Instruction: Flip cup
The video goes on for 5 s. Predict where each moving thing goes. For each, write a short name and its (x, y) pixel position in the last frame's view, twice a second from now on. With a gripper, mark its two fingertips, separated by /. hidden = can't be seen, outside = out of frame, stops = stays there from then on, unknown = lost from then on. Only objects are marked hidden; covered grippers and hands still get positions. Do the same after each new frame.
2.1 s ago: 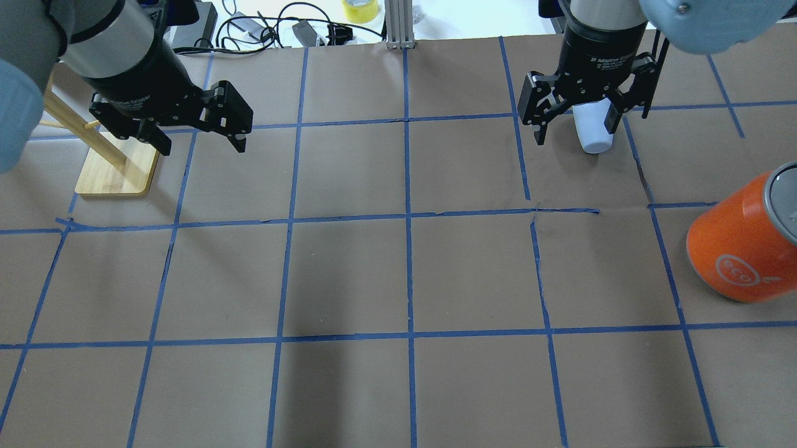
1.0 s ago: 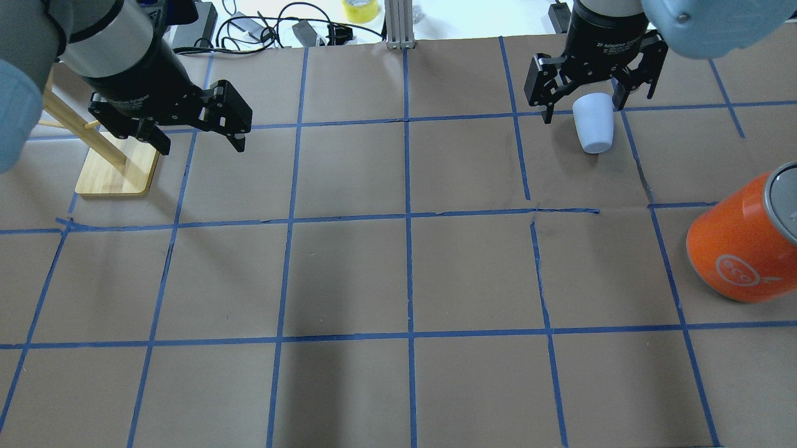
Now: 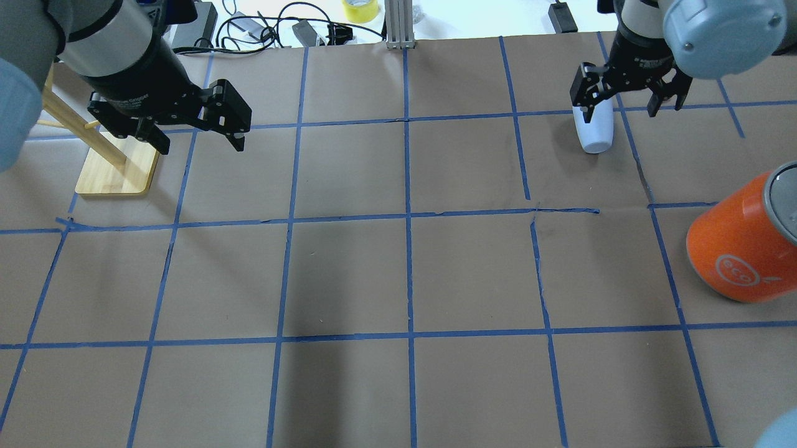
pale blue cup: (594, 122) (594, 122) (594, 122) (594, 122) (594, 121) (585, 113) (551, 93) (501, 85) hidden hidden hidden
robot's right gripper: (588, 118)/(648, 112) (602, 147)/(652, 145) (590, 146)/(635, 144) (584, 144)/(627, 142) (576, 138)/(618, 137) (582, 129)/(615, 127) (555, 110)/(589, 104) (501, 102)/(536, 95) (446, 127)/(476, 105) (402, 132)/(421, 101) (388, 142)/(400, 110)

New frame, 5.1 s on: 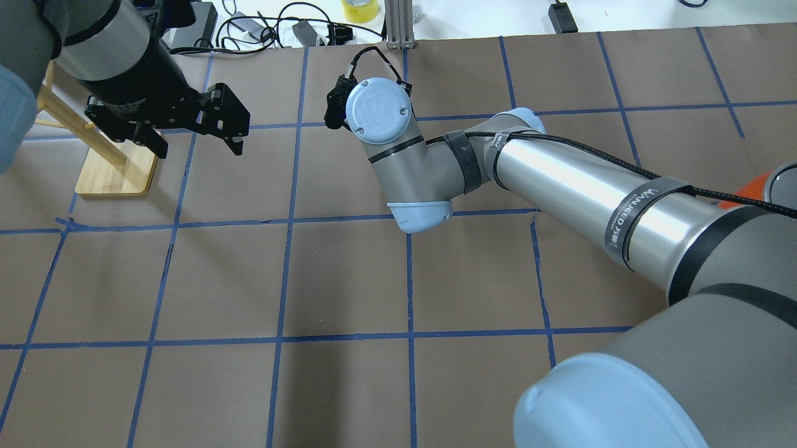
pale blue cup: hidden (352, 172) (338, 193) (340, 201) (341, 204) (342, 207) (342, 207) (342, 207) (342, 207) (344, 204) (351, 198)
robot's left gripper: (169, 152)/(237, 148) (169, 152)/(237, 148) (168, 152)/(237, 148) (168, 152)/(237, 148) (168, 153)/(237, 149) (174, 155)/(241, 149) (184, 165)/(239, 150) (239, 180)/(280, 165) (286, 191)/(318, 176) (318, 193)/(341, 176) (349, 173)/(353, 168)
robot's right gripper: (388, 149)/(399, 116) (379, 179)/(382, 146) (359, 201)/(356, 169) (359, 221)/(356, 189) (359, 226)/(356, 193) (368, 207)/(366, 164) (432, 165)/(439, 122) (552, 123)/(575, 85) (606, 113)/(657, 97) (617, 101)/(677, 107) (610, 110)/(672, 122)

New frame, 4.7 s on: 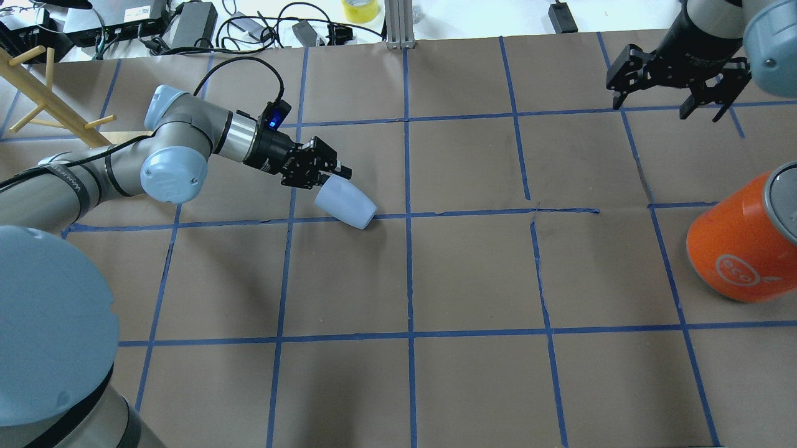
pale blue cup: (345, 202) (356, 195) (324, 170) (249, 130) (225, 117) (225, 131) (233, 143) stops
robot's left gripper: (333, 187)/(349, 172) (350, 166)/(351, 165) (329, 142)/(330, 141) (254, 100)/(255, 100) (237, 98)/(238, 99) (241, 117)/(243, 117) (246, 125)/(247, 126) (231, 122)/(256, 131) (197, 117)/(244, 124) (152, 141)/(212, 141) (162, 162)/(231, 161)
robot's right gripper: (617, 104)/(679, 113) (585, 114)/(648, 128) (562, 119)/(625, 132) (561, 120)/(624, 133) (561, 120)/(624, 133) (561, 121)/(624, 134) (560, 126)/(624, 139) (561, 131)/(625, 142) (556, 134)/(621, 143) (536, 141)/(602, 148) (540, 144)/(606, 150)

